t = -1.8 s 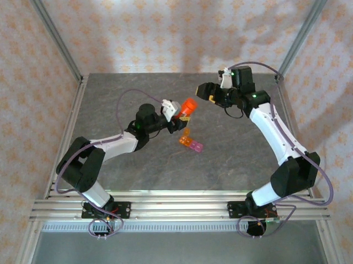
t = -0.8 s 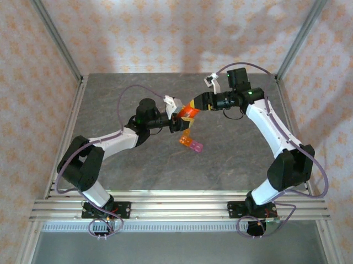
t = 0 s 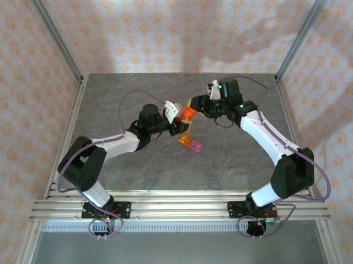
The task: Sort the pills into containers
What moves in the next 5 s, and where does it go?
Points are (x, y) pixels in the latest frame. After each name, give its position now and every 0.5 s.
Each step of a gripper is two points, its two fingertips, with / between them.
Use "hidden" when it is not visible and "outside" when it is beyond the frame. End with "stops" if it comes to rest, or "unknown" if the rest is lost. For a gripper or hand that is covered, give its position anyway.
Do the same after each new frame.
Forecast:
orange pill bottle: (188, 113) (188, 113) (184, 107) (185, 108) (187, 109) (186, 109) (185, 112) (205, 109) (217, 114) (218, 119) (218, 119)
robot's left gripper: (186, 113)/(191, 121) (185, 112)/(191, 119) (182, 107)/(188, 115) (187, 110)/(191, 117) (188, 109)/(192, 117) (187, 109)/(191, 116) (183, 106)/(192, 118) (173, 103)/(185, 116) (161, 104)/(177, 114) (153, 101)/(171, 108) (151, 100)/(170, 106)
robot's right gripper: (189, 106)/(195, 109) (189, 104)/(195, 108) (199, 92)/(211, 99) (191, 98)/(202, 99) (189, 100)/(198, 101) (189, 101)/(193, 102) (190, 102)/(196, 104) (208, 98)/(215, 101) (218, 105)/(225, 107) (218, 112)/(225, 114) (215, 112)/(228, 115)

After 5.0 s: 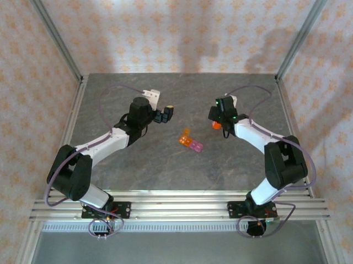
robot's left gripper: (152, 100)/(170, 106) (146, 95)/(166, 99) (147, 95)/(166, 99) (147, 93)/(167, 96) (147, 95)/(167, 98) (154, 96)/(167, 98) (165, 101)/(165, 101) (169, 105)/(169, 105) (181, 113)/(181, 113) (183, 122)/(183, 122) (184, 125)/(184, 125)
robot's right gripper: (215, 112)/(228, 115) (204, 116)/(217, 117) (191, 148)/(205, 144) (196, 152)/(210, 148) (200, 147)/(214, 142) (200, 139)/(214, 139) (198, 141)/(211, 143) (197, 141)/(209, 143) stops

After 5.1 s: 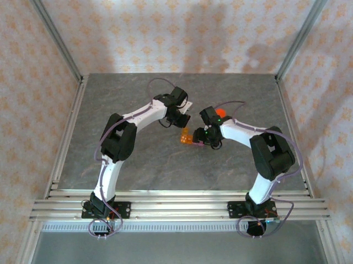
robot's left gripper: (185, 125)/(185, 125) (186, 134)/(186, 134) (185, 136)/(185, 137) (183, 138)/(183, 138) (182, 138)/(182, 138) (182, 138)/(182, 138) (182, 139)/(182, 139) (182, 138)/(182, 138) (182, 137)/(182, 137) (181, 126)/(185, 128) (155, 104)/(167, 106)
robot's right gripper: (196, 141)/(208, 143) (196, 140)/(207, 143) (195, 140)/(206, 142) (195, 139)/(205, 142) (194, 139)/(205, 142) (194, 139)/(205, 142) (194, 139)/(205, 142) (194, 139)/(204, 142) (194, 139)/(204, 142) (194, 138)/(204, 141) (192, 125)/(206, 129)

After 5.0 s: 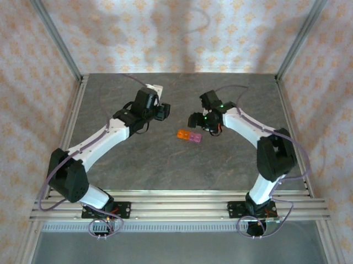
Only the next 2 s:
robot's left gripper: (156, 104)/(167, 106) (120, 101)/(142, 102) (102, 119)/(123, 118) (109, 125)/(129, 125) (107, 120)/(126, 119)
robot's right gripper: (192, 126)/(206, 129) (241, 92)/(260, 103) (258, 111)/(276, 123) (250, 126)/(268, 134) (242, 122)/(261, 128)

